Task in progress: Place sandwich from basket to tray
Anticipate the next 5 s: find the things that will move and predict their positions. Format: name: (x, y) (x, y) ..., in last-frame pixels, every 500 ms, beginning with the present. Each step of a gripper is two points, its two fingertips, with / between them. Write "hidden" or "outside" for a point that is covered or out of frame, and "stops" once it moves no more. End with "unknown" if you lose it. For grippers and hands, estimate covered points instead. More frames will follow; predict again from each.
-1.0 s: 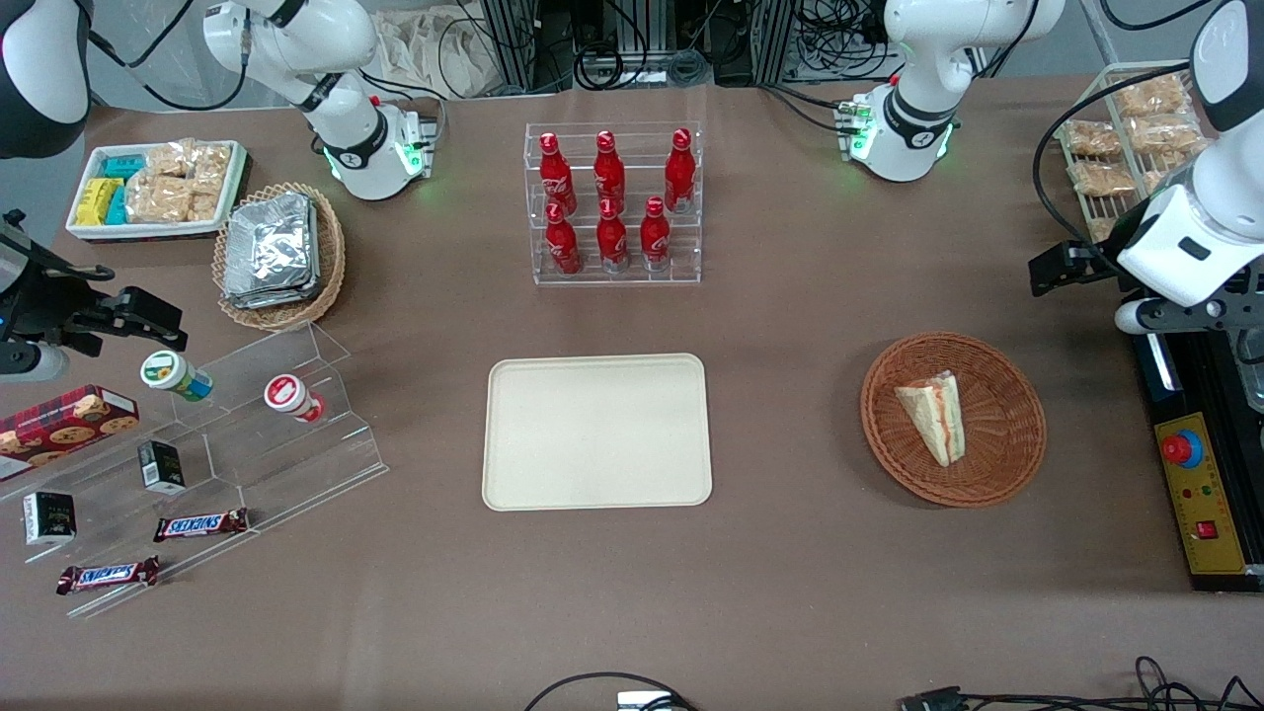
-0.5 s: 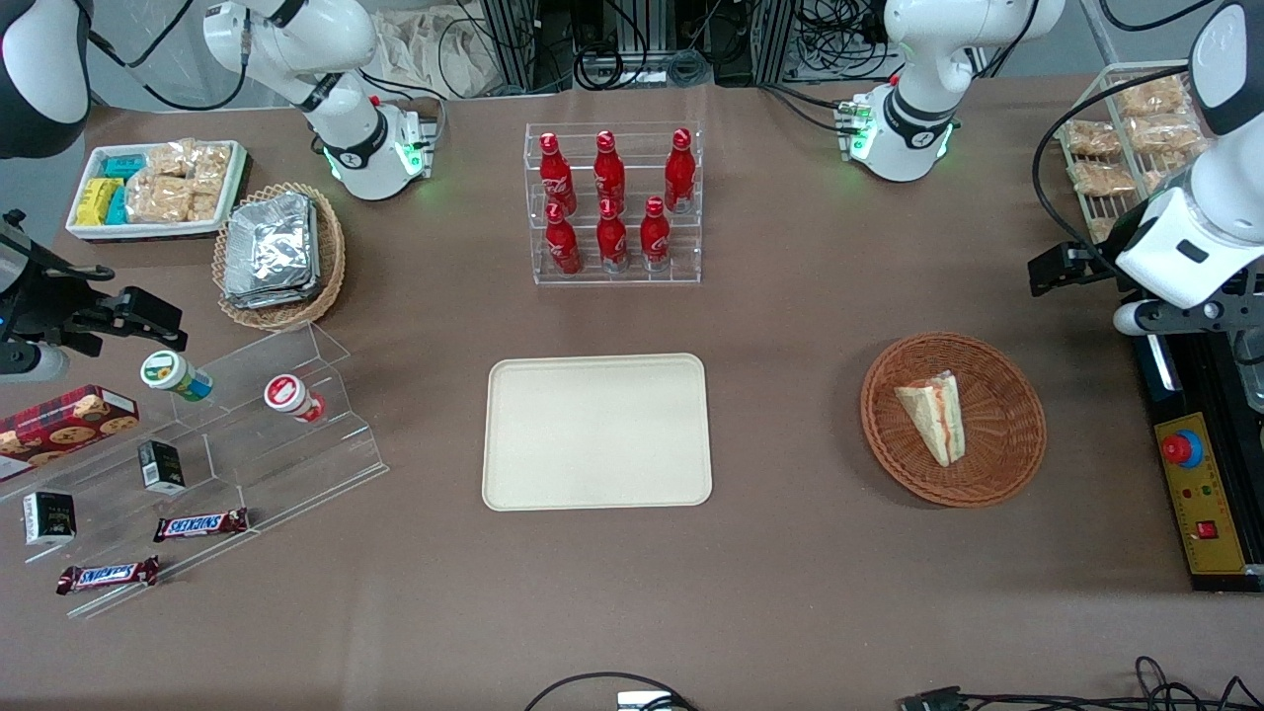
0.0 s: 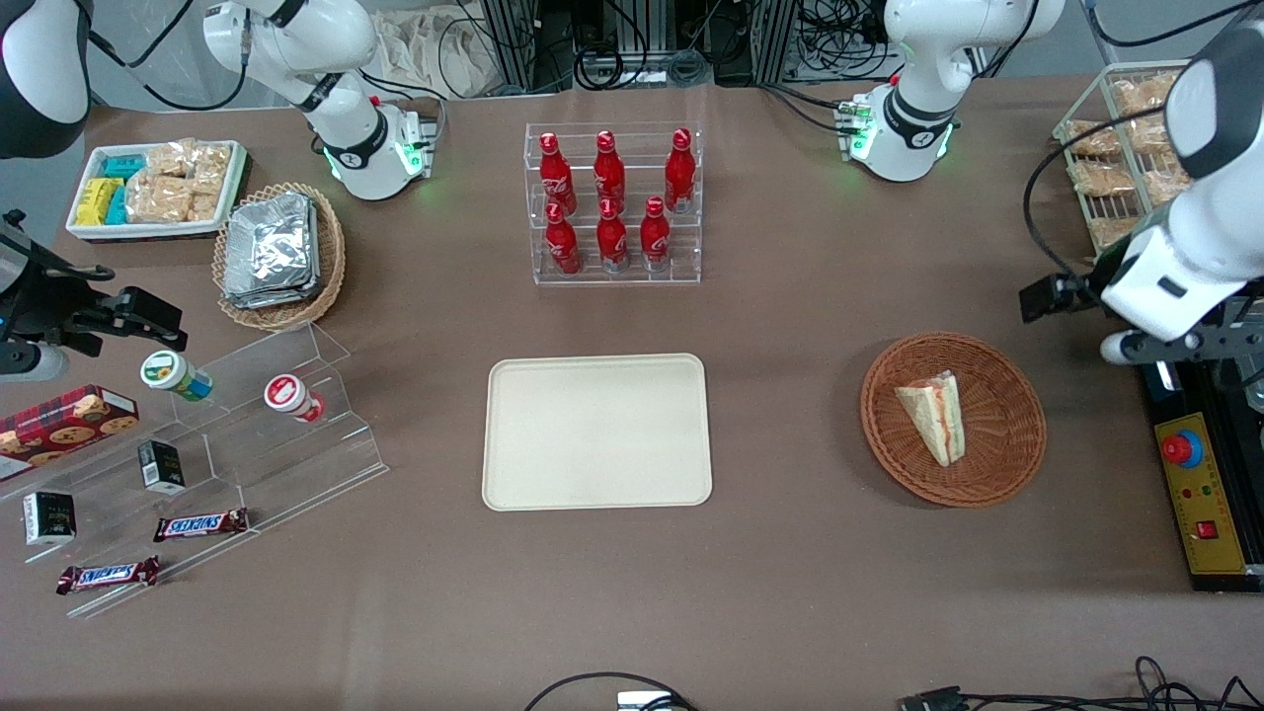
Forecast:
triangular sandwich: (936, 417) (936, 417) (936, 417) (936, 417) (915, 416) (856, 414) (797, 411) (742, 416) (699, 422) (685, 427) (683, 429)
gripper: (1028, 314)/(1104, 308) (988, 374)/(1040, 354) (936, 410)/(978, 378) (920, 427)/(960, 395) (913, 417)/(939, 397) (921, 405)/(941, 399) (810, 399)/(823, 398) (707, 409)/(719, 408) (694, 414)/(704, 413) (681, 411)/(690, 410) (667, 420)/(699, 416)

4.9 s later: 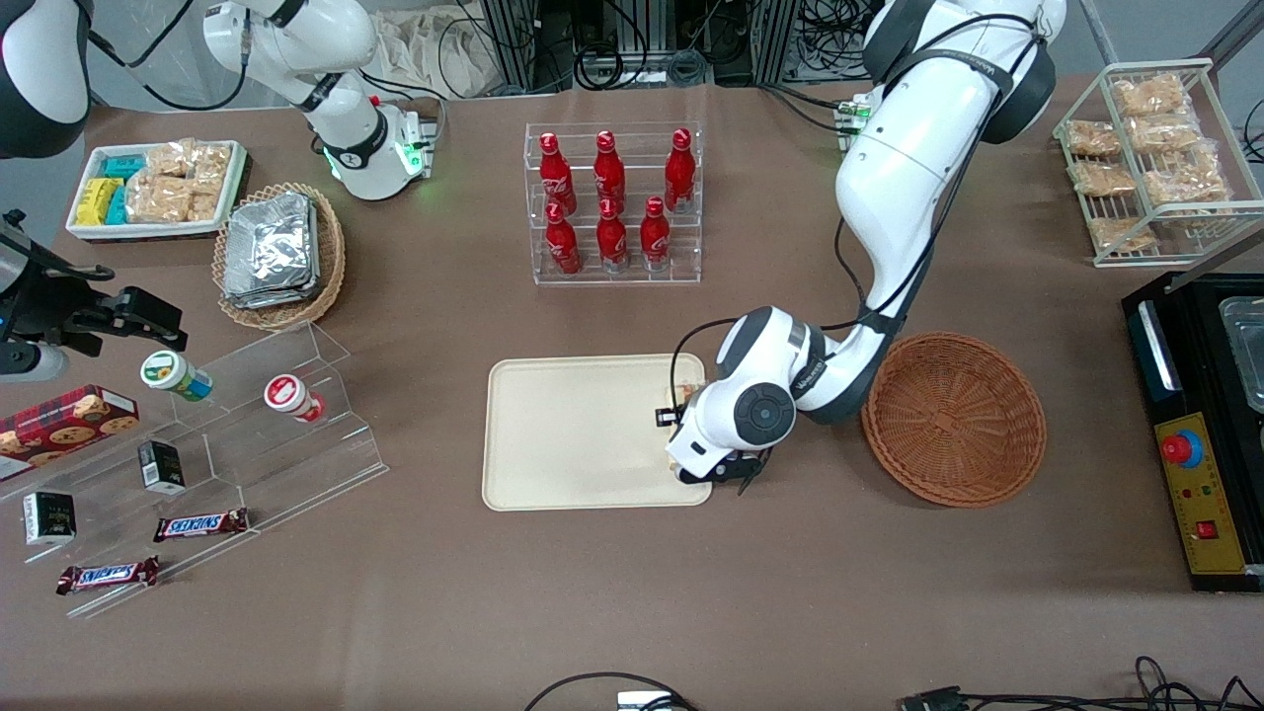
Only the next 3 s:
gripper: (672, 415)/(695, 413) (697, 437)/(752, 428) (922, 387)/(989, 377) (1027, 286)/(1107, 282) (1017, 278)/(1095, 275) (1033, 282)/(1113, 277) (1034, 285)/(1114, 280)

